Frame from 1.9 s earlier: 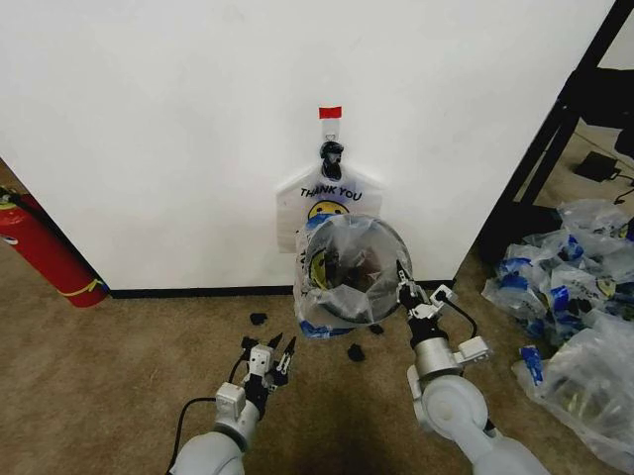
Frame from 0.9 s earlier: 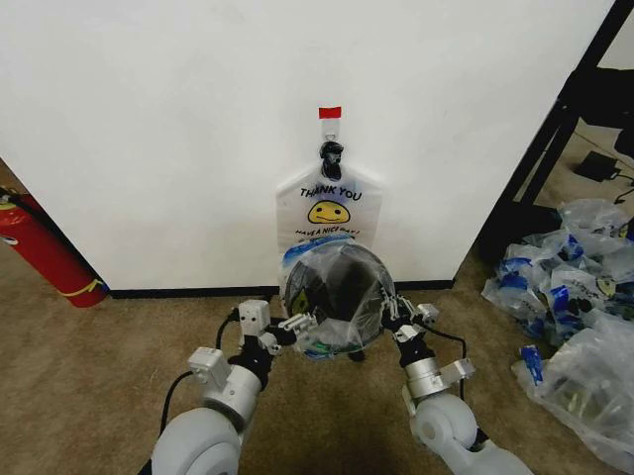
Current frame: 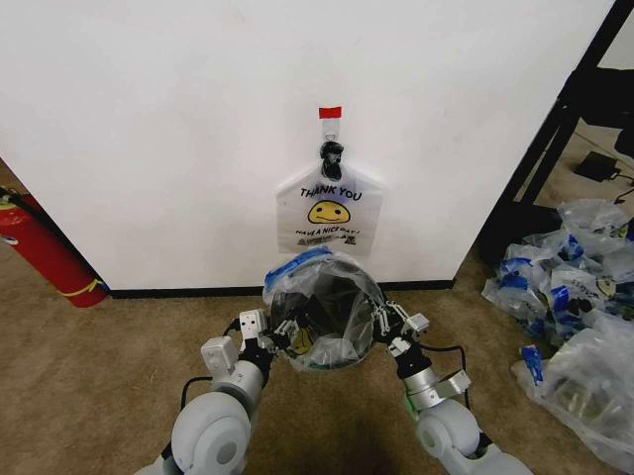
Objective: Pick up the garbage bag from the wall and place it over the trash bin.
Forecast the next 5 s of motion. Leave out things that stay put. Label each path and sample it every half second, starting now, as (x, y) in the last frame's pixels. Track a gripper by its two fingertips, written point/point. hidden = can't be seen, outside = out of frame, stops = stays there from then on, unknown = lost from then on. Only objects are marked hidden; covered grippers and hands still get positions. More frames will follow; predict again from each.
red trash bin: (327, 313) (324, 317) (290, 311) (288, 308) (306, 309) (324, 310) (328, 313) (333, 315) (331, 318) (319, 304) (304, 281)
translucent smiley garbage bag with blue print: (323, 309) (322, 314) (299, 310) (303, 314) (321, 327) (338, 340) (340, 339) (344, 332) (344, 330) (332, 308) (318, 278)
robot's left gripper: (277, 315)/(293, 312) (279, 318)/(279, 318) (243, 303)/(243, 302) (248, 297)/(248, 297) (273, 281)/(274, 281) (288, 285)/(288, 285) (287, 287)/(287, 287) (298, 291)/(298, 292) (305, 290)/(305, 290) (282, 290)/(282, 290) (255, 272)/(255, 272)
robot's right gripper: (370, 283)/(369, 284) (373, 284)/(370, 285) (395, 297)/(375, 299) (385, 310)/(360, 316) (395, 290)/(398, 309) (379, 307)/(378, 320) (375, 313)/(375, 318) (388, 284)/(388, 284) (392, 279)/(391, 280) (420, 260)/(414, 264) (389, 315)/(391, 340)

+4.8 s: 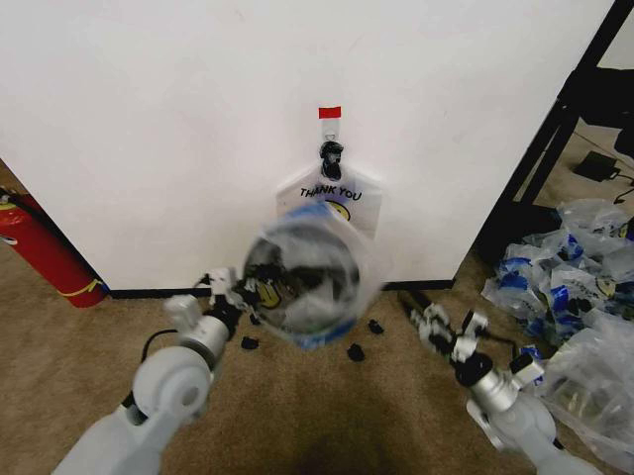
red trash bin: (302, 280) (307, 282) (313, 285) (319, 287) (324, 296) (301, 302) (286, 305) (296, 316) (304, 322) (314, 320) (319, 326)
translucent smiley garbage bag with blue print: (315, 276) (321, 280) (327, 283) (332, 282) (337, 288) (310, 296) (292, 303) (304, 317) (311, 326) (322, 328) (326, 335)
robot's left gripper: (257, 265)/(258, 265) (266, 278)/(266, 278) (275, 278)/(275, 278) (274, 279)/(275, 279) (283, 286)/(283, 286) (242, 289)/(242, 289) (241, 286)/(242, 286) (250, 312)/(250, 312) (263, 309)/(263, 309) (269, 303)/(269, 303) (274, 309)/(274, 309)
robot's right gripper: (402, 297)/(401, 315) (377, 324)/(374, 345) (372, 329)/(371, 338) (374, 334)/(374, 334) (378, 324)/(378, 324) (399, 341)/(395, 355) (338, 320)/(313, 337) (309, 326)/(298, 331) (303, 331)/(303, 331) (304, 316)/(304, 316) (312, 300)/(312, 300)

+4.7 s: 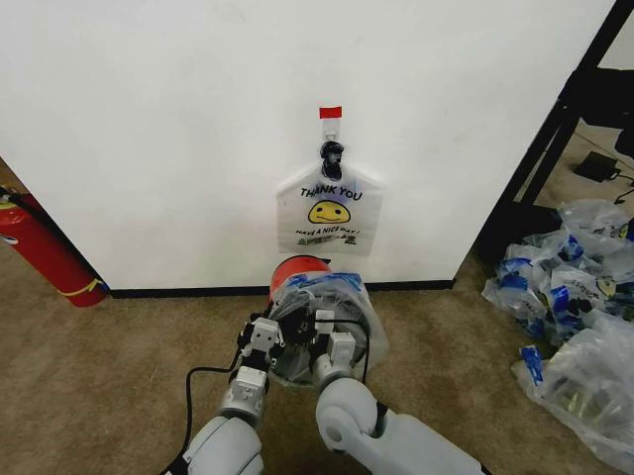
red trash bin: (317, 321) (320, 330) (318, 330) (334, 332) stops
translucent smiley garbage bag with blue print: (326, 330) (326, 339) (323, 339) (338, 345) (340, 353) (339, 353) (342, 352) (342, 351) (340, 352) (338, 355) (335, 356)
robot's left gripper: (273, 305)/(273, 305) (276, 314)/(277, 314) (272, 312)/(273, 312) (287, 315)/(288, 315) (288, 318)/(288, 318) (285, 312)/(285, 312) (288, 314)/(288, 314) (288, 317)/(288, 317) (288, 319)/(289, 319) (296, 325)/(296, 325) (288, 315)/(288, 315)
robot's right gripper: (305, 311)/(305, 311) (312, 300)/(312, 300) (305, 315)/(305, 315) (302, 309)/(302, 309) (302, 305)/(302, 305) (303, 333)/(302, 333) (309, 319)/(309, 319) (310, 297)/(310, 297) (315, 300)/(315, 300) (317, 291)/(317, 291) (314, 319)/(314, 319)

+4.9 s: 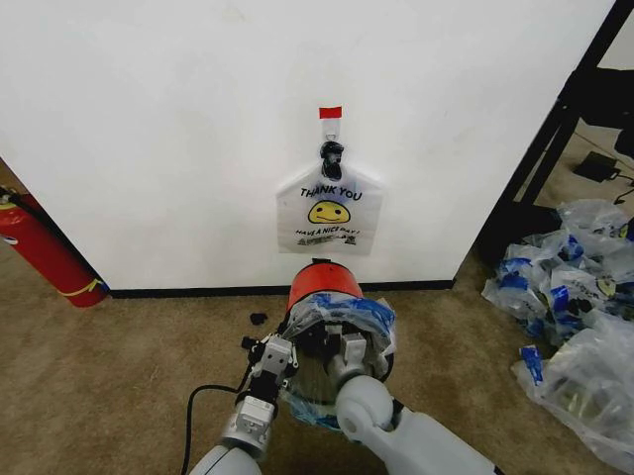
red trash bin: (336, 334) (326, 327) (307, 319) (304, 315) (301, 311) (298, 308) (300, 306) (303, 305) (324, 303) (310, 302) (305, 301)
translucent smiley garbage bag with blue print: (337, 357) (330, 352) (317, 337) (314, 333) (312, 330) (309, 327) (311, 325) (313, 324) (328, 323) (314, 318) (309, 313)
robot's left gripper: (289, 316)/(289, 316) (276, 308)/(276, 308) (262, 303)/(262, 303) (259, 300)/(259, 300) (257, 299)/(257, 299) (252, 293)/(253, 293) (254, 291)/(254, 291) (256, 290)/(256, 290) (273, 284)/(274, 284) (266, 286)/(266, 286) (254, 275)/(254, 275)
robot's right gripper: (313, 313)/(313, 313) (310, 325)/(310, 325) (315, 325)/(315, 325) (343, 355)/(343, 355) (375, 298)/(372, 318) (375, 282)/(358, 300) (364, 285)/(358, 291) (357, 290)/(357, 290) (368, 276)/(368, 276) (386, 270)/(384, 274) (367, 336)/(367, 359)

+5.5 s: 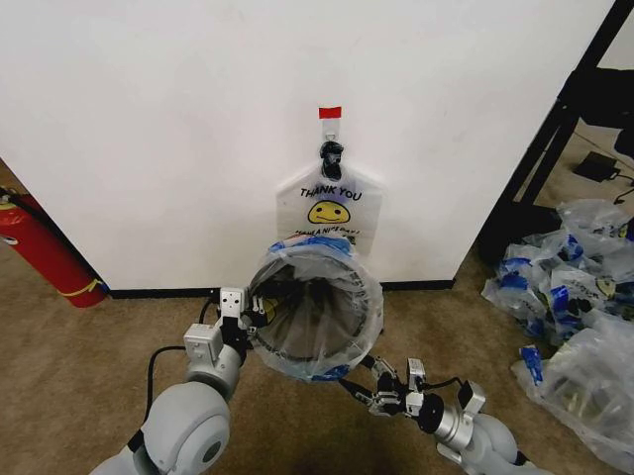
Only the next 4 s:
red trash bin: (311, 302) (314, 303) (316, 301) (339, 326) (311, 340) (291, 351) (303, 356) stops
translucent smiley garbage bag with blue print: (315, 309) (317, 310) (319, 307) (344, 325) (312, 340) (290, 353) (304, 358) (304, 359) (299, 359)
robot's left gripper: (260, 280)/(260, 280) (261, 280)/(261, 280) (264, 279)/(264, 279) (283, 299)/(283, 299) (257, 314)/(257, 314) (244, 338)/(244, 338) (261, 346)/(261, 346) (262, 335)/(276, 335) (229, 314)/(265, 314)
robot's right gripper: (349, 354)/(346, 379) (347, 363)/(347, 372) (359, 366)/(359, 366) (370, 353)/(370, 353) (402, 335)/(393, 347) (397, 297)/(373, 320) (389, 305)/(364, 332) (392, 311)/(367, 337) (404, 296)/(374, 314)

